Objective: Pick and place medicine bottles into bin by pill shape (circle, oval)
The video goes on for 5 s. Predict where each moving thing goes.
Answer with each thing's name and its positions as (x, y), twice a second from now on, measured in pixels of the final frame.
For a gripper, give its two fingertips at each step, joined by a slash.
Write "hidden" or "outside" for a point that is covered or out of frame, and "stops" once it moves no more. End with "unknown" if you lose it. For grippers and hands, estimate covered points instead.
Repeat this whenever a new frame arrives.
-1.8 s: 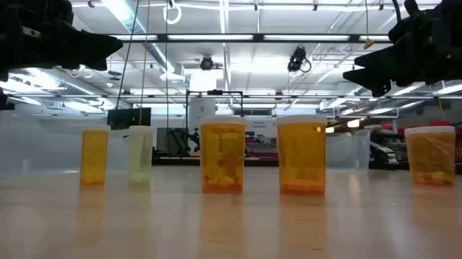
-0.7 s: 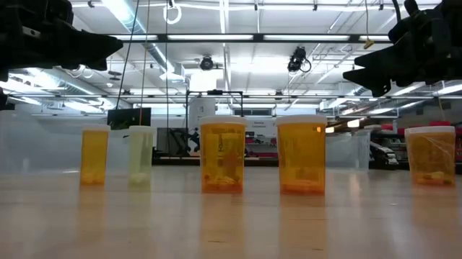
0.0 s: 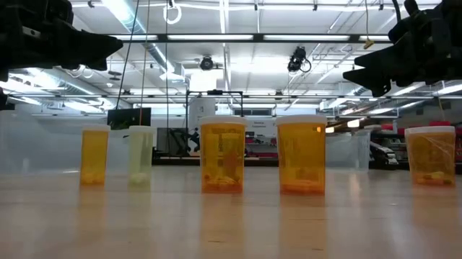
robot's right gripper: (353, 64)/(342, 76) (353, 64)/(342, 76) (353, 64)/(342, 76) (351, 58)/(341, 71) (344, 28)/(340, 41) (318, 44)/(317, 58) (291, 77)/(293, 87) (286, 86)/(288, 96) (278, 85)/(281, 95) (279, 92)/(280, 99) (312, 103)/(312, 112)

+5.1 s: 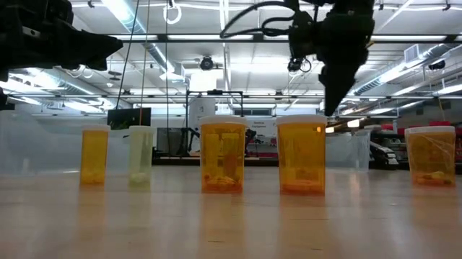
wide amber pill bottle with white cap: (431, 156) (431, 156) (431, 156) (431, 156) (430, 156) (416, 152) (372, 114) (351, 108) (337, 111) (342, 130) (350, 149)
robot's right gripper: (329, 106)/(329, 115) (395, 106)/(387, 113) (436, 128)/(424, 131) (441, 153)/(430, 153) (445, 176)/(436, 172) (428, 171)/(421, 168) (370, 122)/(369, 123) (343, 109)/(345, 110) (332, 117)/(336, 117) (337, 140)/(342, 140) (345, 155)/(350, 154)

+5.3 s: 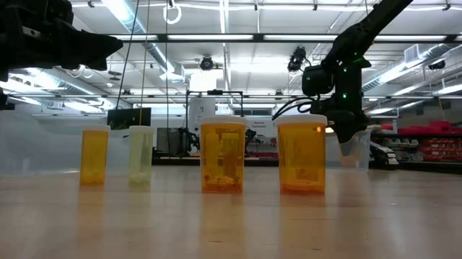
wide amber pill bottle with white cap: hidden hidden hidden hidden hidden hidden hidden hidden (300, 107) (298, 119) hidden
robot's right gripper: (345, 155)/(351, 154) (333, 144)/(340, 143) (307, 123)/(312, 125) (285, 115)/(286, 120) (284, 118)/(279, 123) (301, 144)/(292, 143) (305, 160)/(298, 158) (308, 153)/(304, 151) (303, 120)/(302, 119) (289, 119)/(292, 118) (301, 141)/(305, 139)

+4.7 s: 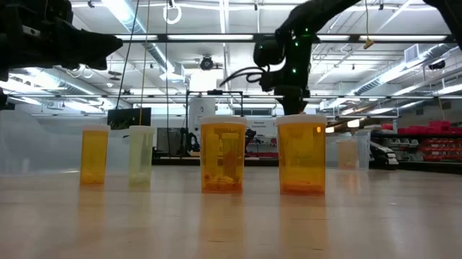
robot's right gripper: (289, 128)/(293, 126) (303, 149)/(307, 147) (305, 154)/(309, 151) (300, 143)/(305, 141) (281, 127)/(285, 126) (267, 111)/(268, 114) (272, 66)/(266, 84) (277, 81)/(267, 97) (286, 88)/(266, 103) (302, 127)/(279, 130) (298, 129)/(282, 130)

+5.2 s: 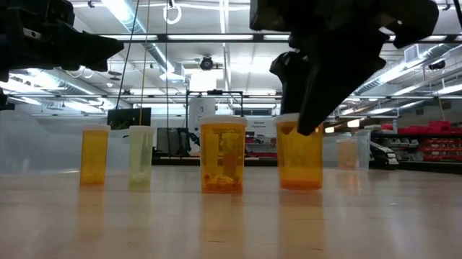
wide amber pill bottle with white cap: (300, 151) (305, 108) (304, 70) (322, 96) (341, 130) (348, 146) (351, 154) stops
robot's right gripper: (301, 132)/(285, 132) (305, 94)/(299, 91) (298, 56)/(302, 57) (318, 93)/(325, 92) (335, 126)/(342, 124) (340, 140)/(348, 137) (342, 145)/(351, 141) (318, 118)/(327, 118) (291, 76)/(298, 81) (267, 19)/(272, 33) outside

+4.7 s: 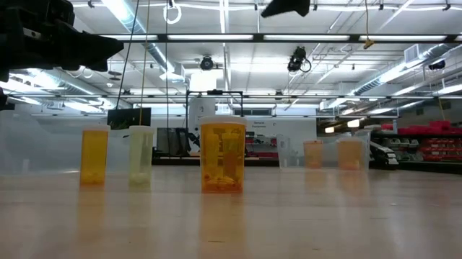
wide amber pill bottle with white cap: (222, 155) (222, 155) (222, 155) (222, 155) (222, 155) (223, 154) (226, 150) (228, 147) (255, 104) (253, 58) (268, 61)
robot's right gripper: outside/(264, 15) outside outside (172, 5)/(174, 30) (186, 82)/(183, 92) (219, 129)/(207, 130) (232, 176)/(219, 167) (236, 165)/(226, 160) (262, 119)/(253, 119) (255, 70)/(252, 72) (268, 71)/(268, 72)

